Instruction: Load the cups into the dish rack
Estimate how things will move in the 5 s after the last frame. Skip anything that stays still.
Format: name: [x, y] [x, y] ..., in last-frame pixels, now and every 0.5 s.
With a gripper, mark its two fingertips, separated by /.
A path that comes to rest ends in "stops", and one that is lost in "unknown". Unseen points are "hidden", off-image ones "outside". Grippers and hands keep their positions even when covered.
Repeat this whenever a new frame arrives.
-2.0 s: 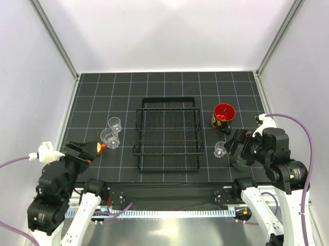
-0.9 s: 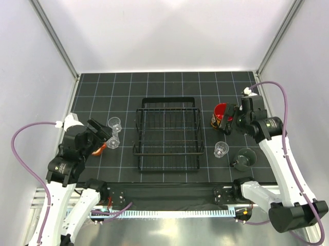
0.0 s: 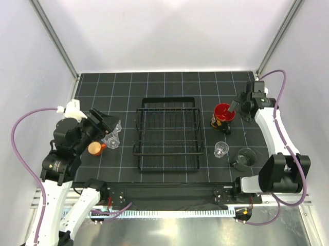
black skull-pattern mug with red interior: [223, 117] [223, 117] [223, 117] [223, 117] [223, 117] [223, 117] [223, 117] [221, 113] [218, 99] [210, 50] [196, 64]
robot's left gripper: [108, 124]/[118, 118] [111, 122]/[119, 116] [115, 108]/[123, 102] [120, 107]/[126, 102] [120, 106]/[127, 101] [119, 105]/[126, 100] [124, 110]/[131, 106] [124, 111]/[131, 107] [131, 104]/[135, 99] [168, 94]/[174, 90] [194, 98]/[198, 99]
robot's right gripper: [230, 112]/[243, 120] [227, 115]/[238, 122] [226, 118]/[236, 124] [225, 120]/[233, 125] [225, 121]/[231, 125] [225, 115]/[236, 120] [225, 110]/[235, 112] [228, 114]/[230, 114] [229, 103]/[230, 103] [216, 51]/[217, 51] [196, 63]/[196, 63]

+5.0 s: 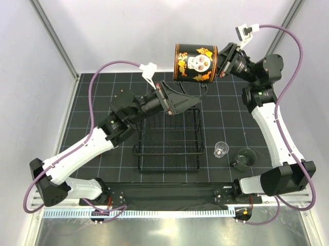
black skull-pattern mug with red interior: [195, 65] [190, 76] [187, 76] [184, 77] [147, 76] [110, 66] [125, 82] [143, 90] [158, 105] [166, 110] [164, 108]
robot's left gripper: [194, 98]/[198, 99] [191, 93]/[195, 96] [193, 92]/[195, 93] [189, 96]/[190, 96] [149, 95]/[151, 95] [116, 83]/[117, 82] [127, 95]/[129, 95] [141, 103]/[142, 103] [150, 116]/[151, 117] [156, 118]/[157, 119] [155, 117]/[156, 118]
robot's right gripper: [196, 63]/[196, 63] [189, 74]/[189, 73] [186, 72]/[186, 71] [184, 73]/[184, 73] [203, 71]/[207, 71] [211, 84]/[216, 84] [209, 90]/[215, 89] stops

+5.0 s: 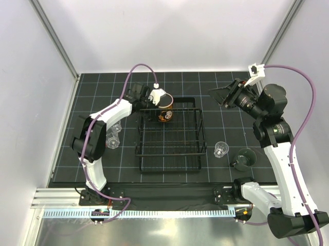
black skull-pattern mug with red interior: [164, 108] [164, 108] [164, 108] [164, 108] [164, 108] [164, 108] [164, 112] [164, 119] [165, 125] stops
robot's left gripper: [155, 117]/[156, 118] [154, 112]/[160, 118] [147, 104]/[154, 111] [132, 92]/[137, 94] [142, 94]/[142, 94] [154, 97]/[154, 97] [157, 102]/[157, 102] [160, 112]/[160, 112] [154, 113]/[157, 111] [118, 97]/[131, 89] [93, 122]/[106, 109]
robot's right gripper: [208, 91]/[214, 91] [208, 91]/[213, 91] [205, 86]/[210, 86] [202, 73]/[209, 75] [190, 79]/[193, 81] [173, 88]/[176, 90] [169, 97]/[171, 99] [169, 110]/[172, 112] [176, 114]/[180, 115] [192, 99]/[199, 101] [189, 106]/[197, 105]

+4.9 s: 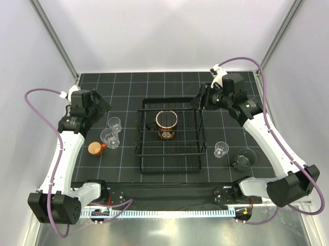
small orange cup: [96, 149] [96, 149] [96, 149] [96, 149] [96, 149] [96, 149] [96, 149] [95, 152] [90, 150] [97, 122] [133, 92]
robot's left gripper: [95, 119]/[109, 106] [84, 143]/[92, 126] [86, 151]/[89, 134] [93, 155]/[93, 142] [96, 155]/[96, 143] [94, 154]/[92, 138] [95, 150]/[94, 138] [95, 150]/[95, 146] [91, 147]/[91, 147] [92, 119]/[92, 119] [132, 87]/[132, 87]
robot's right gripper: [190, 104]/[198, 104] [188, 109]/[198, 109] [194, 109]/[206, 109] [199, 109]/[212, 109] [200, 108]/[213, 108] [200, 108]/[213, 108] [202, 107]/[215, 106] [202, 107]/[215, 106] [202, 106]/[215, 105] [199, 99]/[213, 98] [170, 110]/[178, 107]

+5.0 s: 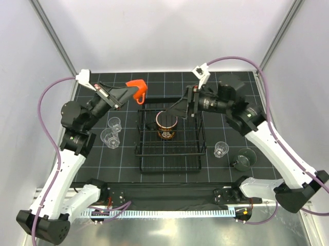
small orange cup: [137, 89] [150, 95] [149, 95] [149, 97] [150, 96] [205, 61] [198, 79] [188, 98] [187, 106] [186, 110] [184, 112]
robot's left gripper: [136, 87]/[136, 87] [149, 96]/[149, 96] [149, 98]/[149, 98] [148, 98]/[148, 98] [143, 99]/[144, 100] [123, 106]/[131, 105] [119, 113]/[129, 111] [117, 114]/[127, 111] stops
robot's right gripper: [166, 113]/[172, 110] [152, 116]/[154, 114] [151, 112]/[152, 111] [146, 112]/[147, 111] [148, 110]/[148, 109] [197, 72]/[198, 72] [197, 92]/[198, 91] [188, 106]/[190, 106] [187, 116]/[188, 115] [188, 117]/[189, 116] [186, 119]/[189, 118]

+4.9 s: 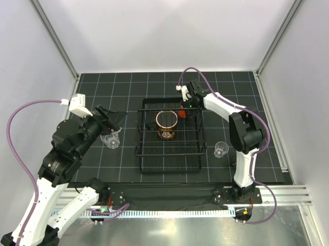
black skull-pattern mug with red interior: [166, 125] [166, 125] [166, 125] [166, 125] [166, 125] [166, 125] [166, 125] [166, 125] [165, 126] [164, 131] [163, 133]
small orange cup: [184, 112] [184, 113] [184, 113] [184, 114] [184, 114] [185, 119] [186, 126] [185, 129] stops
robot's left gripper: [115, 115]/[126, 112] [113, 116]/[125, 113] [102, 117]/[116, 112] [102, 117]/[116, 112] [102, 117]/[116, 113] stops
robot's right gripper: [187, 118]/[188, 117] [184, 120]/[188, 117] [188, 111]/[194, 109] [182, 102]/[189, 101] [178, 109]/[184, 107] [178, 114]/[185, 112] [180, 121]/[186, 119] [179, 121]/[185, 120] [171, 109]/[177, 107] [169, 125]/[175, 124] [176, 107]/[182, 106]

